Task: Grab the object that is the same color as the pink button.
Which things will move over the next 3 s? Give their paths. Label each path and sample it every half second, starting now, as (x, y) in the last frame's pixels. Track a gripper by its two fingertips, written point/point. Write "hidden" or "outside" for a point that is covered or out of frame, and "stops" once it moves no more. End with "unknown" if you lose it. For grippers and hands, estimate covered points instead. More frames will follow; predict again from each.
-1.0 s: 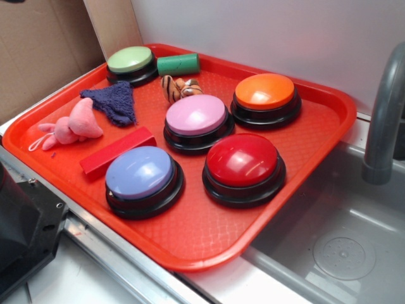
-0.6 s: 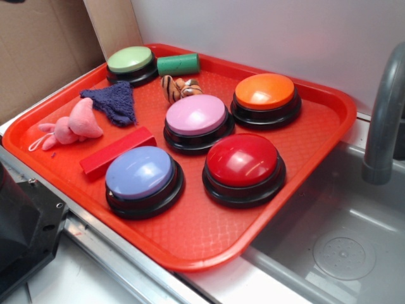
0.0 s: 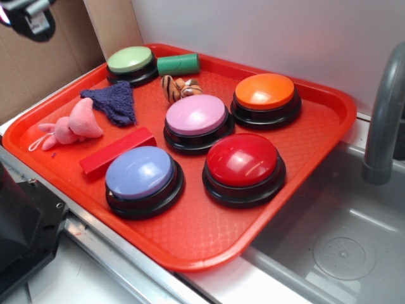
pink plush bunny: (72, 126) (72, 126) (72, 127) (73, 128) (72, 131) (72, 132) (77, 101)
robot's right gripper: (19, 25)/(46, 35) (37, 59)/(60, 72) (52, 94)/(75, 108) (68, 119)/(91, 134) (73, 128)/(94, 142) (72, 129)/(92, 141) (79, 98)/(103, 103)

